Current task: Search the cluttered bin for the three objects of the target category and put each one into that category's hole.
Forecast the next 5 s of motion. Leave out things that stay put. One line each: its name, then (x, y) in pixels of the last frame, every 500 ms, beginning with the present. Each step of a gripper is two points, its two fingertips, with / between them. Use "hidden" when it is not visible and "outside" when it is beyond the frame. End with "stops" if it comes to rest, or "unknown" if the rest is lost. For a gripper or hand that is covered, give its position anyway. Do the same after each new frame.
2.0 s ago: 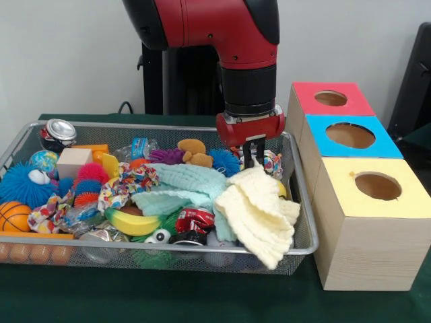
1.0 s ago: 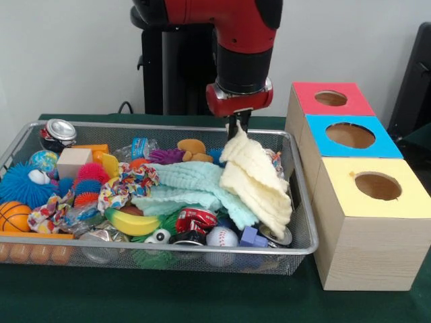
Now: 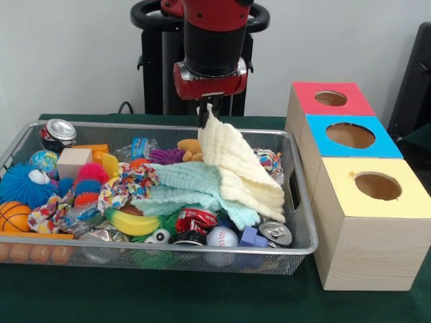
pale yellow cloth: (240, 165) (232, 166) (219, 177) (210, 189) (190, 189) (127, 162) (97, 173) (82, 178) stops
gripper: (206, 127)/(206, 127) (194, 131)/(194, 131) (173, 155)/(173, 155) (149, 184)/(149, 184) (122, 180)/(122, 180) (91, 114)/(91, 114) (79, 70)/(64, 71) (96, 74)/(68, 76) (131, 77)/(104, 80) (197, 85)/(174, 91) (255, 100)/(236, 108)

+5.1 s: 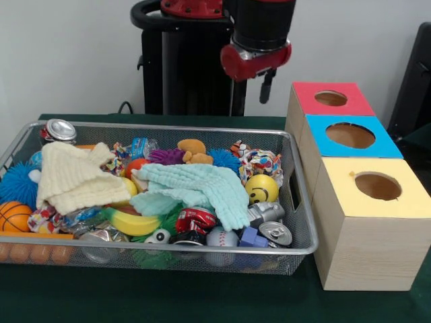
mint green cloth: (195, 192) (195, 192) (195, 192) (194, 193) (193, 198) (194, 201) (194, 201) (194, 197) (195, 186) (188, 164) (143, 157)
green spiky ball: hidden hidden hidden hidden hidden hidden hidden hidden (211, 204) (200, 182) (157, 174)
gripper: (260, 104)/(242, 113) (269, 140)/(251, 150) (251, 160)/(231, 169) (235, 174)/(215, 182) (238, 200)/(217, 208) (235, 218)/(216, 225) (231, 218)/(218, 223) (232, 208)/(219, 213) (237, 164)/(222, 168) (227, 133)/(209, 136) (183, 129)/(164, 131)

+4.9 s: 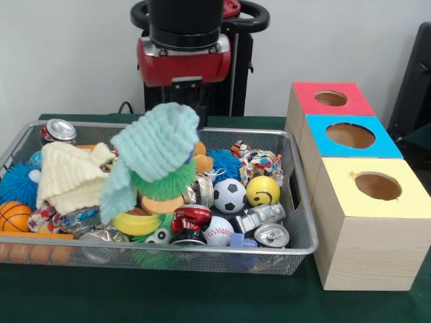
mint green cloth: (150, 154) (115, 166) (93, 188) (80, 210) (83, 209) (90, 209) stops
green spiky ball: (163, 172) (135, 180) (115, 199) (110, 211) (116, 212) stops
purple building block: (184, 146) (154, 154) (130, 175) (135, 212) (149, 221) stops
gripper: (187, 129)/(168, 131) (155, 144)/(136, 146) (135, 163)/(117, 165) (125, 187)/(96, 190) (139, 184)/(111, 187) (173, 171)/(147, 176) (192, 169)/(168, 174) (196, 169)/(172, 175) (197, 140)/(171, 145) (215, 119)/(190, 123) (230, 143)/(206, 148)

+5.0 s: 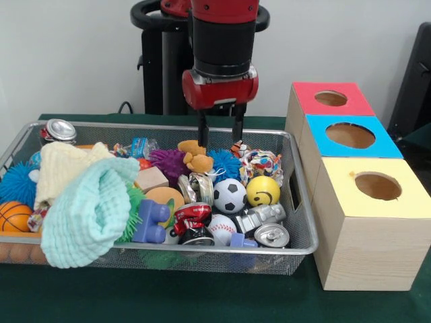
gripper: (229, 139)/(205, 144) (231, 154)/(209, 159) (235, 140)/(215, 145) (244, 123)/(225, 125) (237, 120)/(218, 118) (231, 109)/(212, 107) (236, 102)/(217, 99) (236, 117)/(216, 114) (235, 131)/(215, 129) (234, 139)/(214, 137) (234, 141)/(215, 139)

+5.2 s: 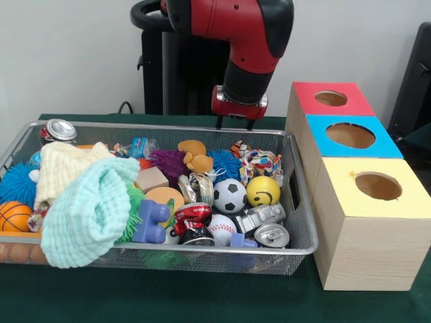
small plush tiger: (241, 152) (241, 152) (241, 152) (241, 152) (241, 152) (241, 152) (241, 153) (241, 156) (241, 158) (242, 160) (242, 161)
gripper: (236, 139)/(217, 137) (250, 120)/(230, 118) (257, 114)/(236, 111) (255, 120)/(233, 117) (245, 127)/(224, 123) (240, 133)/(219, 130) (240, 142)/(219, 139) (239, 147)/(219, 144) (240, 153)/(220, 151) (241, 160)/(221, 157) (233, 162)/(232, 162)

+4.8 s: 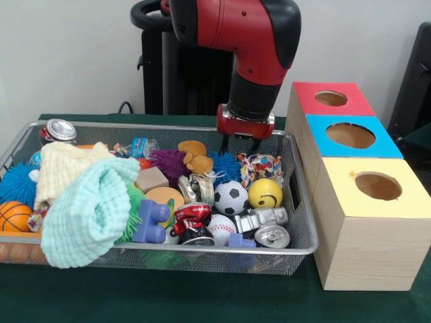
small plush tiger: (242, 161) (242, 161) (243, 157) (250, 149) (261, 143) (265, 141) (270, 138) (272, 138) (260, 136) (239, 125) (227, 105)
gripper: (240, 162)/(223, 160) (232, 162)/(232, 162) (236, 156)/(236, 156) (248, 141)/(247, 140) (257, 135)/(257, 135) (262, 132)/(262, 132) (268, 128)/(268, 128) (271, 127)/(271, 127) (266, 126)/(265, 126) (229, 117)/(229, 117) (222, 95)/(222, 95)

